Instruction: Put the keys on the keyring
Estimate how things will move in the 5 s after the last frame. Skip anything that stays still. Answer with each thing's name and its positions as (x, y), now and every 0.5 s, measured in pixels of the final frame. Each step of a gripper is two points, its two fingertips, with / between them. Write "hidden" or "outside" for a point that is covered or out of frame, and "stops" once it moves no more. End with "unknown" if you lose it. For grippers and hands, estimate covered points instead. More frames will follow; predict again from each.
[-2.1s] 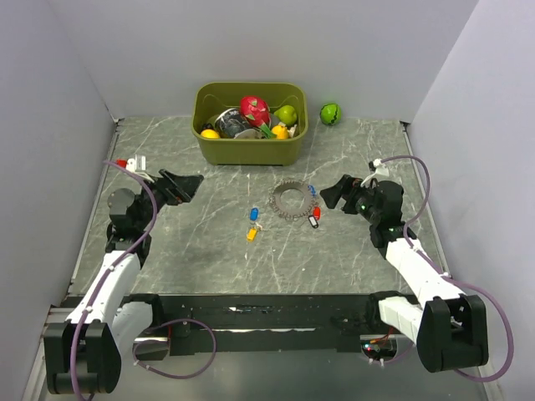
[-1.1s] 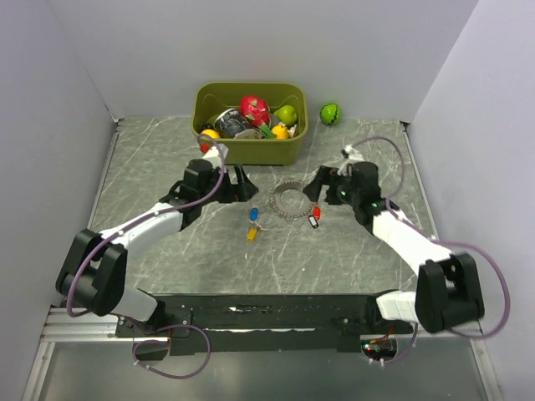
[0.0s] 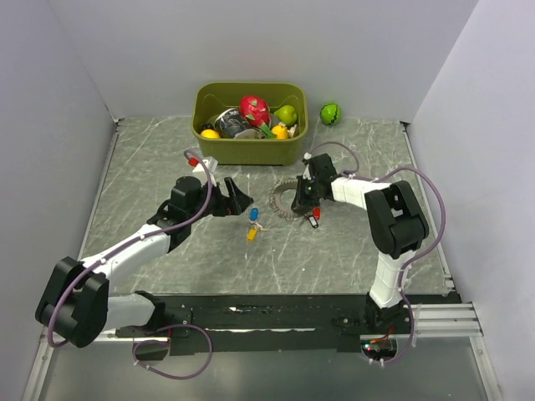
large metal keyring with tagged keys: (293, 200) (287, 213) stops
robot's left gripper: (231, 200)/(252, 200) (238, 209)/(256, 211) (265, 220)/(278, 227) (273, 217)/(283, 224) (270, 224)/(281, 229) stops
robot's right gripper: (292, 209)/(292, 209) (283, 220)/(283, 220) (285, 212)/(290, 213) (279, 213)/(288, 212) (275, 224)/(285, 223) (272, 224)/(280, 223) (271, 225)/(277, 224) (273, 226)/(279, 226) (283, 215)/(291, 215) (288, 212)/(296, 212) (288, 214)/(296, 214)

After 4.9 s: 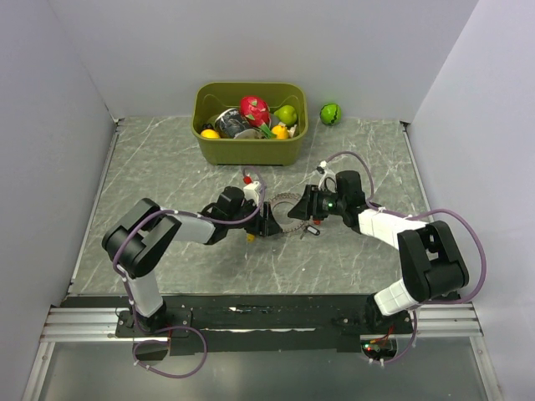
large metal keyring with tagged keys: (287, 213) (287, 213) (288, 212) (289, 211) (291, 212) (280, 214) (274, 227) (276, 234) (280, 234) (277, 233) (276, 229)
robot's left gripper: (270, 227)/(281, 231) (274, 225)/(282, 228) (272, 229)/(277, 230) (276, 228)/(276, 228) (282, 194)/(282, 194) (276, 196)/(276, 196) (280, 209)/(280, 209) (282, 215)/(282, 215) stops
robot's right gripper: (288, 214)/(296, 214) (288, 215)/(296, 215) (288, 214)/(296, 214) (289, 210)/(297, 209) (293, 200)/(306, 195) (297, 198)/(310, 185) (289, 213)/(293, 198) (285, 215)/(288, 202) (281, 216)/(284, 206) (282, 213)/(282, 213) (282, 212)/(282, 212)

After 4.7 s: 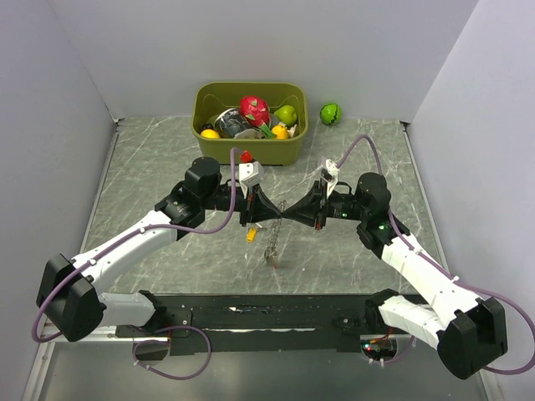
robot's left gripper: (282, 215)/(282, 215) (276, 206)/(278, 218) (267, 199)/(267, 210) (274, 205)/(274, 213) (279, 207)/(279, 212) (281, 209)/(281, 209) (278, 210)/(278, 210) (273, 206)/(273, 206) (272, 221)/(272, 221) (271, 225)/(271, 225) (279, 221)/(279, 221)
robot's right gripper: (282, 213)/(282, 213) (282, 210)/(282, 210) (284, 210)/(284, 210) (284, 209)/(284, 209) (284, 209)/(284, 209) (284, 208)/(284, 208) (285, 215)/(293, 189) (287, 213)/(297, 187) (289, 212)/(301, 188) stops

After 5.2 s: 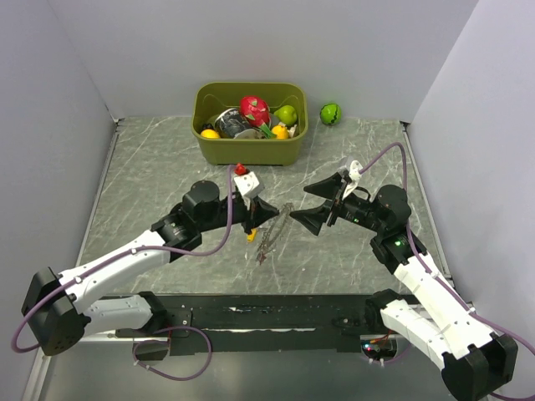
large metal keyring with tagged keys: (275, 231) (264, 206) (268, 208) (251, 209) (234, 211) (215, 210) (203, 205) (202, 205) (206, 209) (200, 207) (205, 210)
robot's left gripper: (278, 211)/(278, 211) (264, 192)/(264, 192) (256, 190)/(256, 190) (242, 191)/(242, 191) (225, 192)/(225, 192) (205, 191)/(205, 191) (195, 189)/(195, 189) (196, 191)/(196, 191) (196, 191)/(196, 191) (196, 191)/(196, 191) (200, 193)/(200, 193)
robot's right gripper: (291, 211)/(304, 188) (291, 210)/(304, 187) (289, 209)/(303, 188) (284, 204)/(301, 192) (266, 204)/(285, 198) (248, 222)/(263, 212) (244, 228)/(253, 221) (247, 231)/(253, 226) (244, 232)/(250, 227) (247, 228)/(247, 228) (255, 225)/(255, 225)

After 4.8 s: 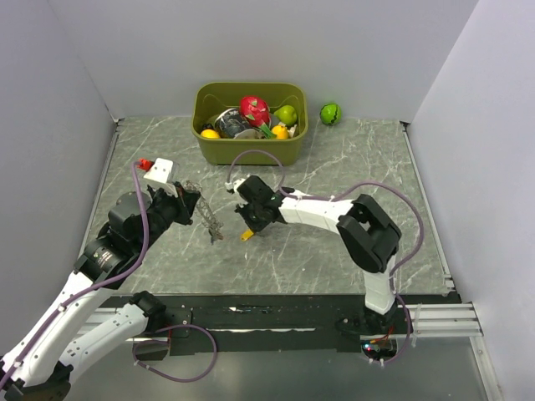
large metal keyring with tagged keys: (203, 210) (209, 211) (223, 213) (234, 210) (238, 213) (237, 212) (241, 217) (249, 227) (257, 229) stops
key with yellow tag: (249, 233) (263, 222) (274, 218) (281, 216) (282, 216) (282, 216) (279, 219) (274, 222) (271, 224) (268, 224) (266, 224)
robot's left gripper: (198, 192)/(198, 192) (204, 195)/(204, 195) (216, 190)/(216, 190) (231, 194)/(231, 194) (232, 196)/(232, 196) (232, 196)/(232, 196) (238, 201)/(238, 201) (249, 210)/(249, 210) (256, 216)/(256, 216) stops
robot's right gripper: (252, 228)/(252, 228) (265, 215)/(265, 215) (272, 212)/(272, 212) (282, 211)/(282, 211) (284, 210)/(284, 210) (284, 210)/(284, 210) (282, 211)/(282, 211) (276, 215)/(276, 215) (272, 220)/(272, 220) (269, 218)/(269, 218) (266, 217)/(266, 217)

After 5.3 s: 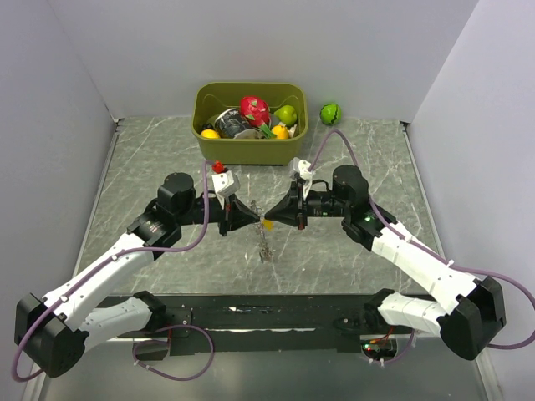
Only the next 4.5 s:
robot's right gripper: (265, 215)/(265, 215) (265, 211)/(265, 211) (267, 210)/(267, 210) (268, 217)/(273, 200) (272, 227)/(275, 200) (268, 227)/(268, 209) (264, 222)/(263, 210) (264, 223)/(264, 211) (264, 219)/(264, 218) (264, 219)/(264, 219)

